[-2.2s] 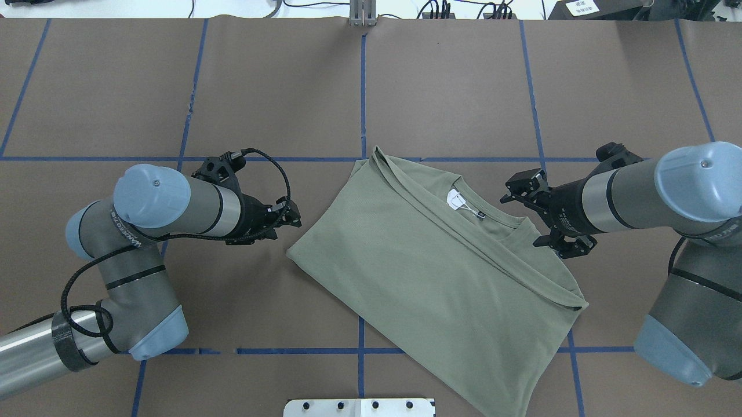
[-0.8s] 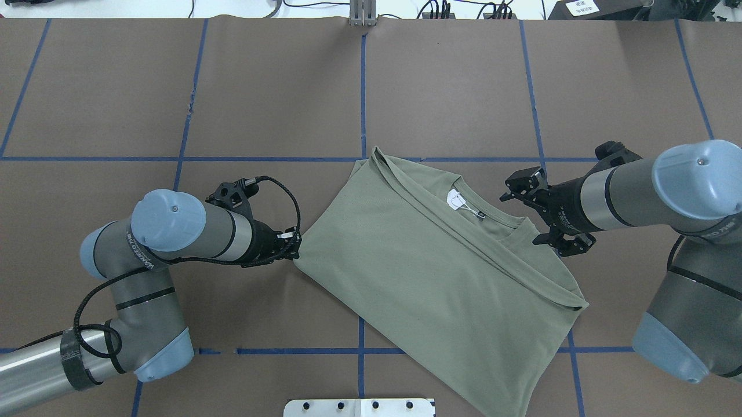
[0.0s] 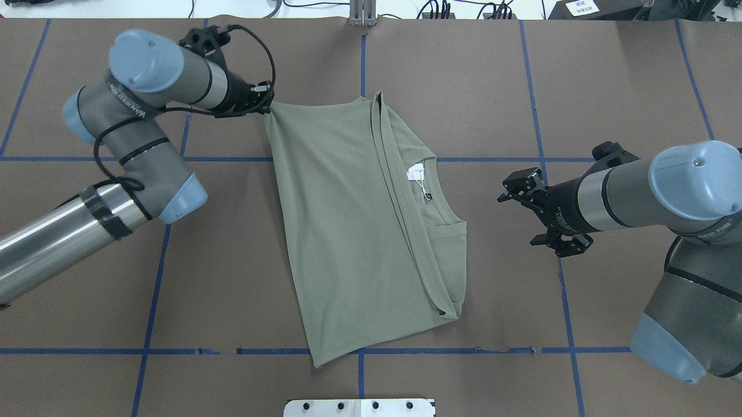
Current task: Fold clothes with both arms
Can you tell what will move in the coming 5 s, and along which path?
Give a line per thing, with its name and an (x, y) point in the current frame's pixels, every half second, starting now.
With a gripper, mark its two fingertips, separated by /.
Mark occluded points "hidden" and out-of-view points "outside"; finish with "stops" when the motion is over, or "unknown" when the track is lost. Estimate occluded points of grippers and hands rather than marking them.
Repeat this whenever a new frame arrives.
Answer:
olive green t-shirt: (361, 220) (344, 190) (344, 192) (344, 192) (344, 192) (344, 192) (344, 192) (348, 193) stops
robot's left gripper: (268, 110)/(269, 110) (287, 60)/(289, 59) (259, 81)/(280, 72) (239, 98)/(261, 89) (237, 101)/(259, 92) (237, 102)/(260, 93) (237, 101)/(260, 92) (238, 101)/(261, 92) (240, 99)/(262, 90) (239, 99)/(262, 89) (229, 107)/(251, 98)
robot's right gripper: (501, 200)/(531, 239) (495, 206)/(525, 245) (445, 225)/(479, 260) (388, 270)/(434, 284) (371, 286)/(417, 286) (378, 288)/(423, 283) (384, 292)/(428, 286) (414, 297)/(458, 290) (453, 302)/(499, 292) (428, 277)/(474, 267) (403, 241)/(446, 231)

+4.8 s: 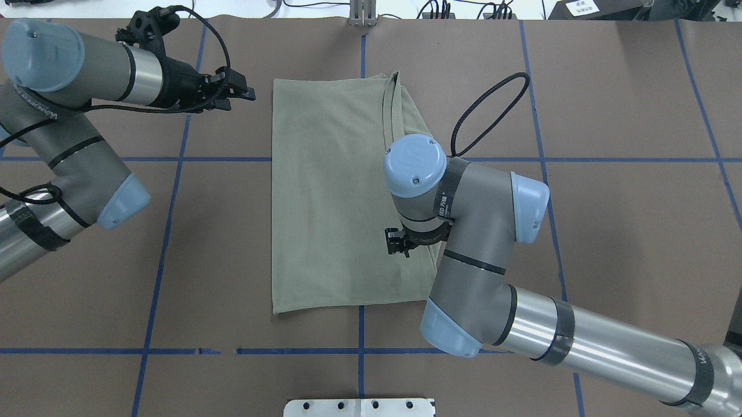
robot's right gripper: (409, 253)/(453, 244) (399, 222)/(440, 212) (428, 198)/(467, 185) (458, 169)/(497, 154) (416, 171)/(458, 167) (388, 212)/(429, 227) (391, 247)/(427, 271) (398, 266)/(435, 291) (401, 275)/(434, 298) (405, 277)/(429, 295) (415, 281)/(419, 284)

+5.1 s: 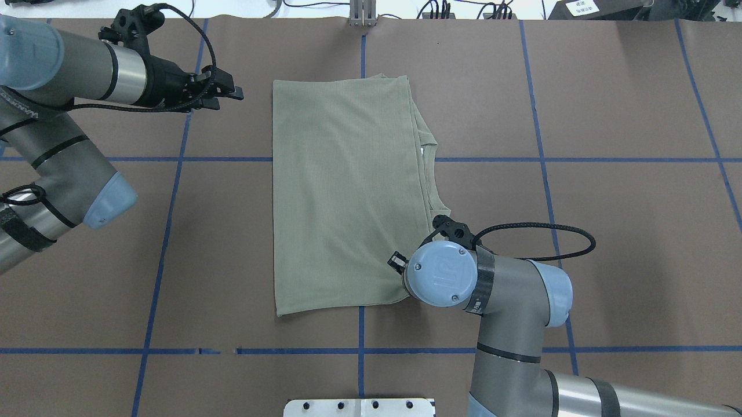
olive green t-shirt: (355, 193) (355, 193) (356, 201) (358, 209) (360, 218) (361, 219) (363, 222) (365, 226) (368, 231) (368, 214) (367, 191)
robot's left gripper: (220, 104)/(242, 95) (219, 105)/(241, 95) (236, 167)/(256, 148) (249, 258)/(270, 237) (268, 329)/(291, 311) (274, 347)/(297, 330) (280, 339)/(289, 332) (285, 329)/(286, 329) (299, 331)/(300, 330) (307, 235)/(307, 234) (295, 149)/(296, 148)
robot's right gripper: (414, 280)/(418, 282) (413, 277)/(417, 280) (412, 302)/(416, 305) (416, 310)/(420, 312) (416, 310)/(420, 313) (416, 311)/(420, 314) (417, 312)/(421, 315) (418, 314)/(422, 317) (421, 323)/(425, 327) (424, 254)/(427, 258) (420, 159)/(422, 163)

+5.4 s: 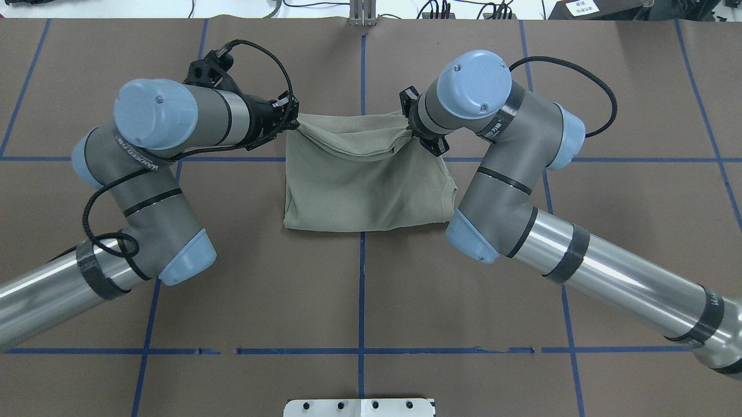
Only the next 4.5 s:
robot's left gripper: (295, 123)/(295, 123) (260, 80)/(274, 71) (212, 59)/(230, 53) (77, 22)/(96, 22) outside outside outside outside stops
robot's right gripper: (412, 129)/(414, 133) (436, 88)/(456, 106) (523, 61)/(559, 79) (674, 63)/(715, 69) outside outside outside outside outside outside

